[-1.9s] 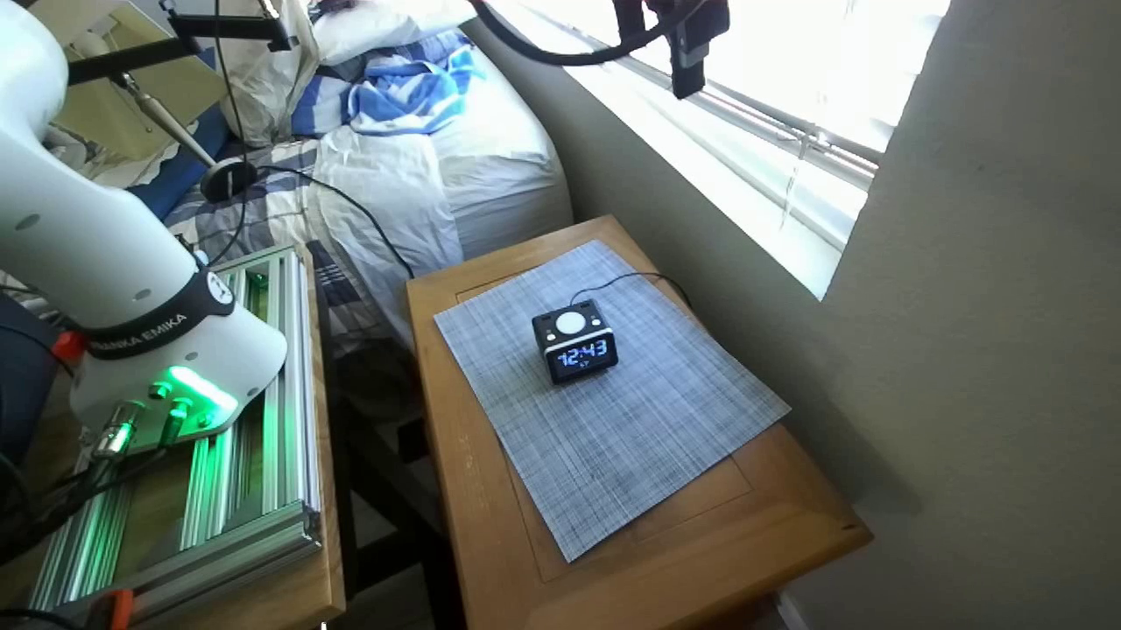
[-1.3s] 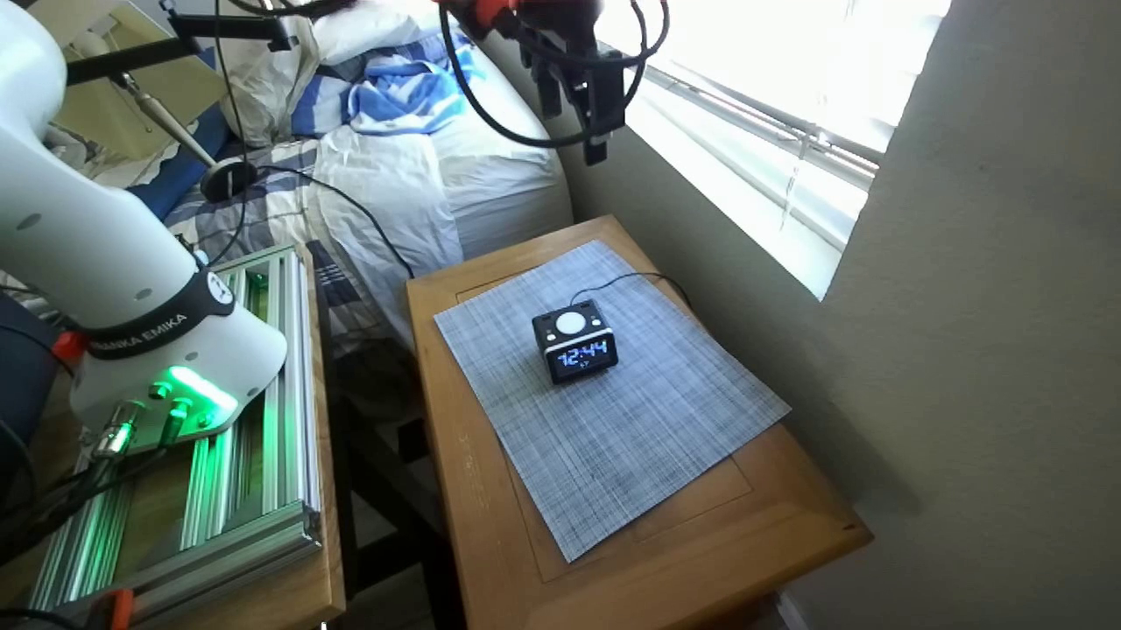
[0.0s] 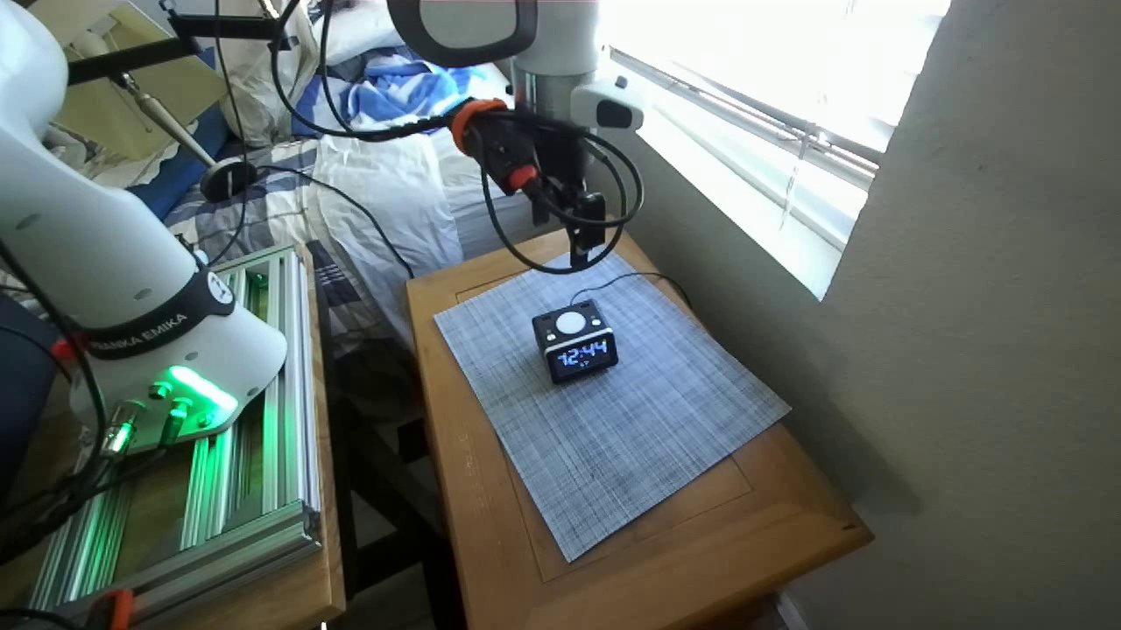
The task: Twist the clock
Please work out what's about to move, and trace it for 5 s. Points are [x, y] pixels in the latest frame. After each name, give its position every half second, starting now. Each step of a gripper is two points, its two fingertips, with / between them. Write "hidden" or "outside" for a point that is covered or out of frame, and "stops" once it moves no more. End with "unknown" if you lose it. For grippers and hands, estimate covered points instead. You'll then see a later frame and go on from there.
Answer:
gripper: [579, 263]/[544, 226] [577, 284]/[547, 247] [574, 317]/[552, 277] [570, 336]/[550, 294] [574, 342]/[555, 300] [574, 346]/[555, 304] [576, 347]/[556, 305] [580, 349]/[561, 308] [583, 354]/[564, 312] [585, 352]/[569, 318] [583, 345]/[572, 308]

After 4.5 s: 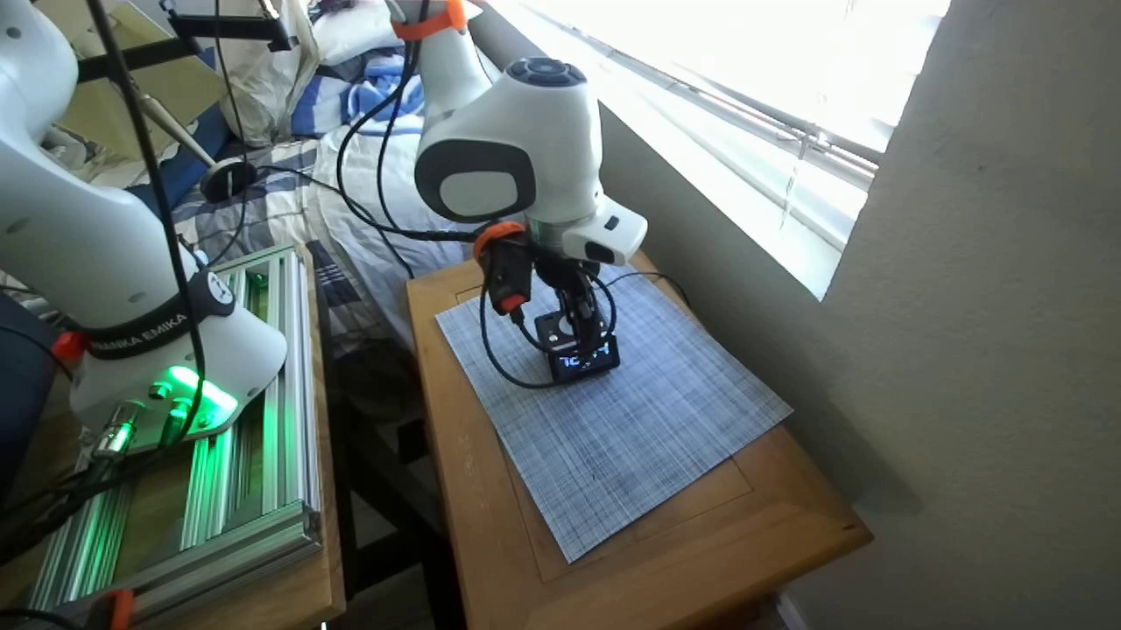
gripper: [585, 353]/[569, 318] [584, 346]/[572, 309] [585, 337]/[579, 298] [583, 338]/[578, 300] [580, 337]/[580, 299] [577, 326]/[590, 290] [572, 331]/[596, 295] [564, 333]/[595, 300] [558, 337]/[593, 308] [564, 335]/[603, 309] [570, 337]/[609, 311]

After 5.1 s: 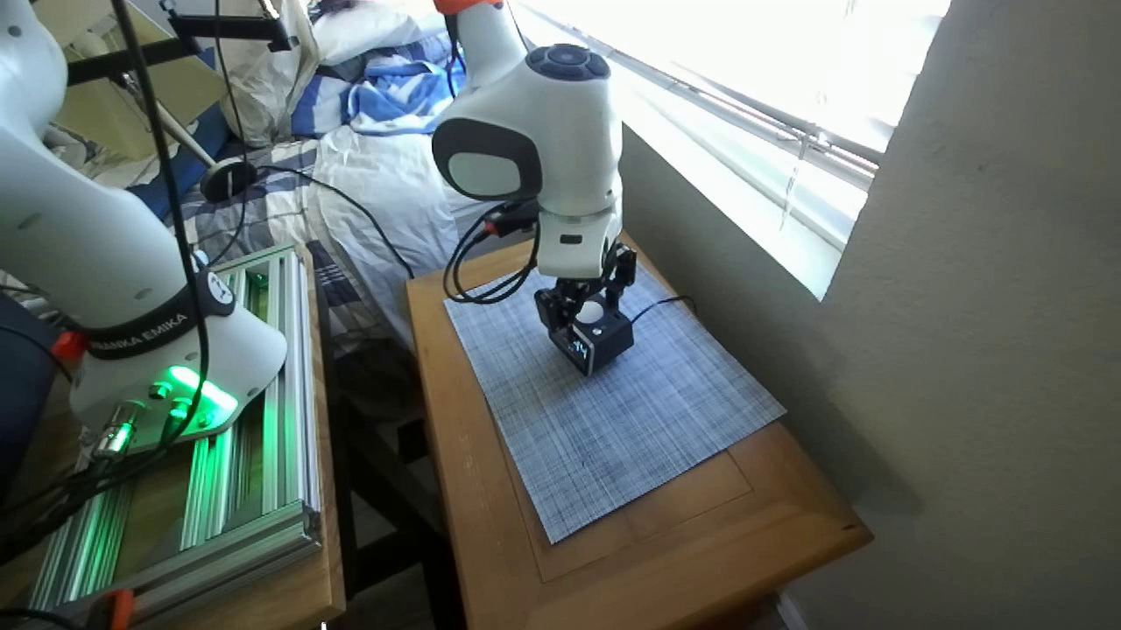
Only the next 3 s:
gripper: [571, 337]/[610, 313] [571, 340]/[612, 316] [571, 339]/[613, 317] [568, 338]/[615, 314] [568, 335]/[620, 308] [574, 319]/[624, 287] [587, 301]/[621, 257]

